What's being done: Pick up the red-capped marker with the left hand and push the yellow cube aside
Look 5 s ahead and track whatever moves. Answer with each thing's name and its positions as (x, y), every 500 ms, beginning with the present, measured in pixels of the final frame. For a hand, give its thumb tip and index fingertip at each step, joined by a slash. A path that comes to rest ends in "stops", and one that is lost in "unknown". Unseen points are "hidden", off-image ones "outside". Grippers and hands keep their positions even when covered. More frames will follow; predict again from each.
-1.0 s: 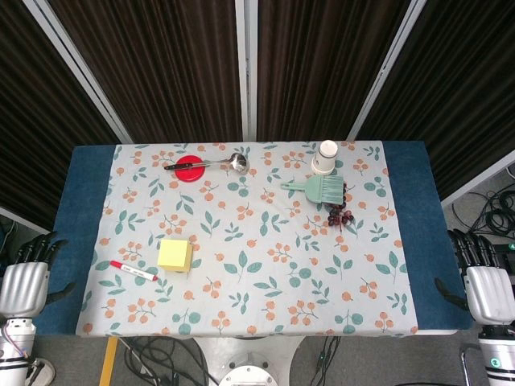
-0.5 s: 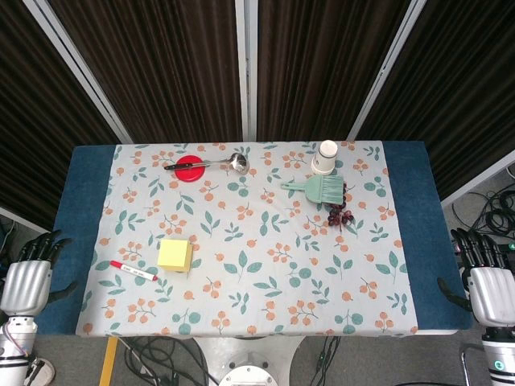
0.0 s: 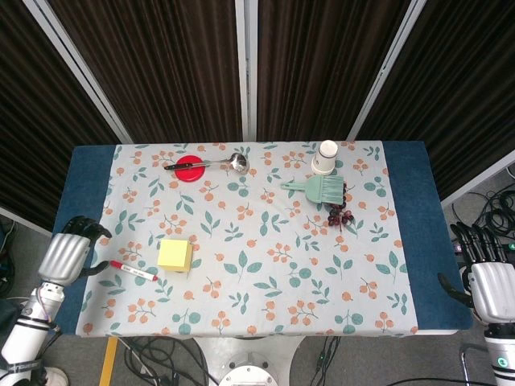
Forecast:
red-capped white marker: (134, 270) (134, 270) (134, 270) (134, 270) (134, 270) (134, 270) (133, 273) (133, 270) (121, 264) (138, 257) (160, 256)
yellow cube: (175, 255) (175, 255) (175, 255) (175, 255) (175, 255) (175, 255) (175, 255) (175, 255) (175, 255) (178, 255) (198, 254)
left robot hand: (108, 262)/(110, 236) (129, 275)/(133, 253) (134, 277)/(138, 261) (135, 277)/(138, 263) (135, 276)/(138, 264) (135, 276)/(138, 265) (134, 277)/(137, 266) (134, 274)/(133, 265) (123, 268)/(122, 258) (140, 262)/(141, 252) (163, 261)/(164, 251)

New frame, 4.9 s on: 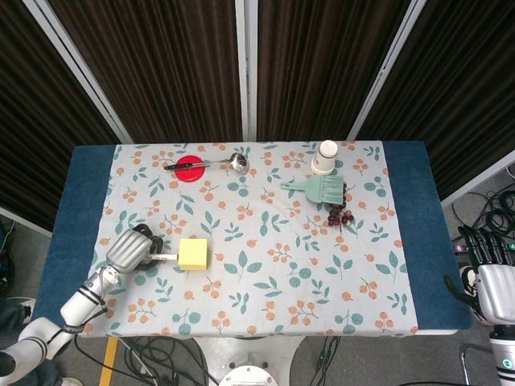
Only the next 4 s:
red-capped white marker: (154, 257) (181, 253) (182, 253) (194, 254) (217, 252) (235, 244) (246, 239) (210, 241) (198, 243)
yellow cube: (193, 254) (219, 252) (227, 251) (234, 250) (254, 247) (271, 240) (283, 235) stops
left robot hand: (158, 261)/(159, 252) (183, 258)/(184, 249) (183, 257)/(185, 248) (196, 259)/(197, 248) (219, 257)/(221, 247) (236, 249)/(239, 238) (246, 244)/(250, 233) (210, 245)/(214, 234) (177, 240)/(184, 217)
right robot hand: (445, 276)/(459, 227) (450, 277)/(465, 228) (450, 275)/(465, 228) (452, 277)/(468, 228) (456, 277)/(473, 230) (462, 278)/(480, 231) (464, 279)/(482, 231) (455, 278)/(472, 230) (452, 277)/(468, 229)

